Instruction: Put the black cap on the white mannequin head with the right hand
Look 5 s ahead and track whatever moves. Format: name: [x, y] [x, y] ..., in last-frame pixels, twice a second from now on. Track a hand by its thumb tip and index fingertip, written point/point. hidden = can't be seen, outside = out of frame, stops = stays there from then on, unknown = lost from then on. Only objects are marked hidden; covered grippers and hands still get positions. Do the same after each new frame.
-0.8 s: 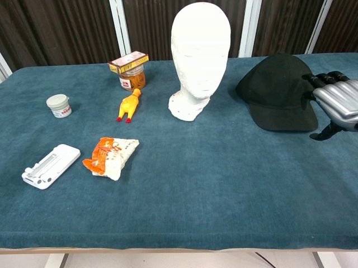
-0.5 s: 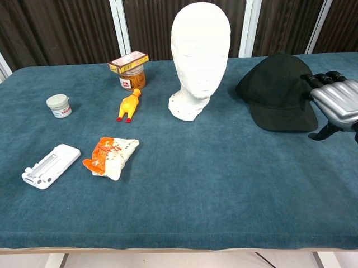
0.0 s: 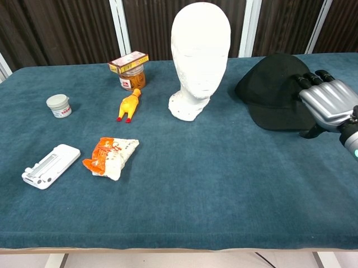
black baseball cap: [277, 92] [272, 82] [274, 71] [279, 63] [292, 47] hidden hidden [208, 1] [201, 9] [202, 27] [205, 37]
right robot hand: [301, 134]/[294, 104] [291, 121]/[285, 99] [295, 94]/[291, 82] [297, 72]/[297, 63] [319, 38]/[318, 27] outside outside outside [223, 21]/[214, 12] [230, 51]/[212, 18] [238, 66]/[205, 1]

